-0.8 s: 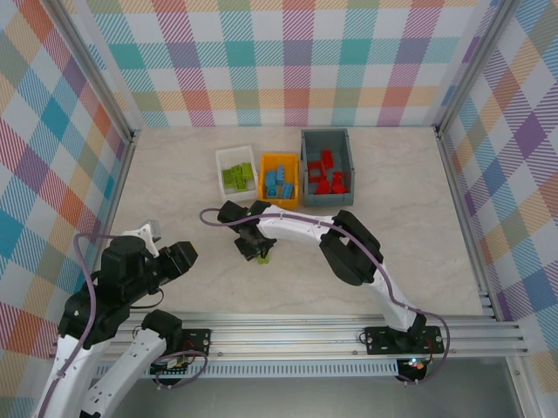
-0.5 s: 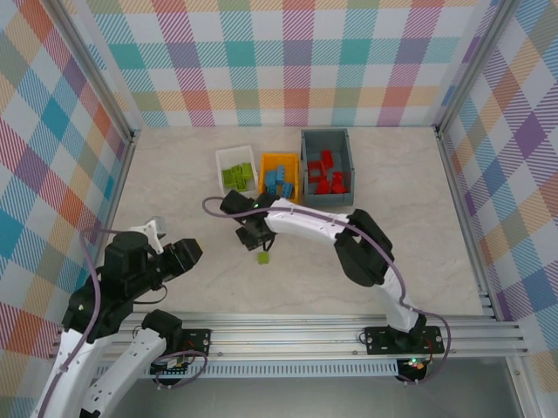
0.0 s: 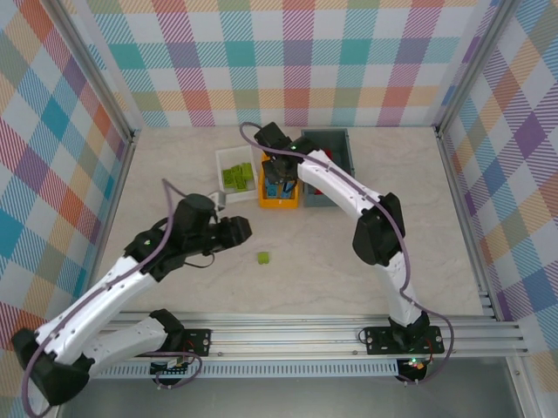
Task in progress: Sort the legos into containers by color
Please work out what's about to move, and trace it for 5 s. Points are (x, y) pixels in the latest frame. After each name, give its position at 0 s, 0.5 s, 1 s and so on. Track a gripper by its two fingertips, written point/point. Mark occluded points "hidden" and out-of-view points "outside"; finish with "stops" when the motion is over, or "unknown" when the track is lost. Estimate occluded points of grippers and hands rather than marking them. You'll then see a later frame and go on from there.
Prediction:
green lego brick: (263, 258) (263, 258) (263, 258) hidden hidden hidden hidden hidden (227, 164) stops
robot's left gripper: (240, 231)/(250, 228) (260, 230)/(272, 229) (253, 236)/(271, 236) (255, 257)/(278, 256) (259, 259)/(272, 258) (251, 230)/(260, 229) (228, 169)/(236, 167) (226, 166)/(241, 162) (200, 159)/(230, 146) (155, 234)/(186, 222) (161, 217)/(190, 208)
robot's right gripper: (274, 175)/(284, 173) (276, 190)/(290, 185) (274, 174)/(289, 170) (300, 211)/(320, 205) (313, 238)/(330, 235) (297, 248)/(312, 242) (254, 222)/(269, 215) (247, 213)/(263, 207) (312, 173)/(344, 175) (375, 206)/(406, 210) (374, 199)/(403, 202)

